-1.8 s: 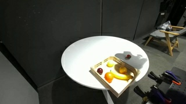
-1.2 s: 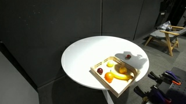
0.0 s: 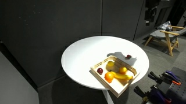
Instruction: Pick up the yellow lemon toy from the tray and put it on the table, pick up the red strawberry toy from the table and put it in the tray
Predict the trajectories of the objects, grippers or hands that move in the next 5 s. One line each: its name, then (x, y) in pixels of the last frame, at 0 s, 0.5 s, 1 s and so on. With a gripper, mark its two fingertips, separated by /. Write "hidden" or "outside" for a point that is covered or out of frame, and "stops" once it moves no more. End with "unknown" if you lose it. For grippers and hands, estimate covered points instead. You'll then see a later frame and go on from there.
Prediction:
gripper: (153, 22)/(149, 26) (140, 28)/(137, 31) (132, 34)/(130, 38) (128, 40)/(125, 45) (128, 44)/(123, 48) (128, 44)/(122, 48) (128, 44)/(122, 48) (125, 46)/(121, 50) (122, 48)/(119, 52) (118, 50)/(115, 55) (116, 52)/(113, 57)

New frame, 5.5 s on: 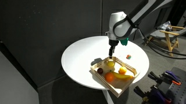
gripper: (113, 52)/(111, 58) (114, 53)/(111, 58) (115, 55)/(113, 60) (115, 56)/(112, 61) (114, 57)/(111, 63) (113, 58)/(111, 63) (113, 58)/(110, 64) (113, 58)/(110, 64) (112, 59)/(109, 65) stops

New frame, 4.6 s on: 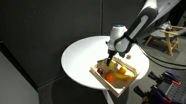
yellow lemon toy: (110, 64) (110, 64) (110, 64) (110, 64) (111, 65) (112, 63) (112, 58) (116, 53) (121, 49) (126, 46) (125, 48)
gripper: (111, 60)/(108, 65) (111, 60)/(108, 65) (111, 60)/(108, 66) (111, 62)/(109, 66) (111, 62)/(109, 66) (112, 61)/(110, 65) (112, 57)/(110, 60) (116, 51)/(114, 54) (122, 47)/(119, 50) (126, 46)/(123, 48) (126, 47)/(123, 49)

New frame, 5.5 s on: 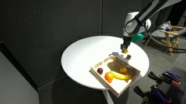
yellow lemon toy: (125, 51) (126, 52) (126, 53) (124, 51) (121, 51) (120, 52) (120, 53) (120, 52) (122, 50) (122, 49) (122, 47)
gripper: (126, 50)/(123, 52) (128, 51)/(124, 53) (128, 51)/(124, 53) (125, 50)/(122, 52) (123, 50)/(120, 51) (122, 51)/(119, 52) (122, 50)/(117, 52) (123, 49)/(118, 52) (124, 48)/(119, 51) (128, 49)/(122, 51) (131, 49)/(125, 51)

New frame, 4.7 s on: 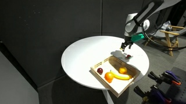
yellow lemon toy: (122, 48) (122, 46) (122, 44) (122, 43) (121, 42) stops
gripper: (129, 49)/(124, 51) (133, 50)/(126, 52) (134, 51)/(127, 53) (134, 52)/(127, 53) (134, 52)/(127, 54) (134, 53)/(127, 55) (134, 54)/(127, 55) (134, 54)/(127, 56) (133, 55)/(129, 56) (132, 55)/(129, 56) (133, 53)/(130, 54)

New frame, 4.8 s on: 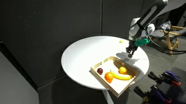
yellow lemon toy: (121, 41) (121, 41) (121, 40) (120, 38) (120, 37) (121, 37) hidden hidden hidden hidden hidden
red strawberry toy: (130, 55) (131, 54) (128, 55) (125, 58) (123, 60) (123, 60) (123, 58) (121, 57) (120, 59) (116, 62) (109, 64)
gripper: (132, 54)/(129, 55) (133, 52)/(130, 53) (131, 54)/(128, 55) (127, 56)/(125, 58) (125, 58)/(123, 60) (125, 58)/(123, 60) (125, 55)/(123, 57) (124, 55)/(121, 57) (123, 56)/(120, 58) (124, 56)/(119, 59) (128, 56)/(122, 60)

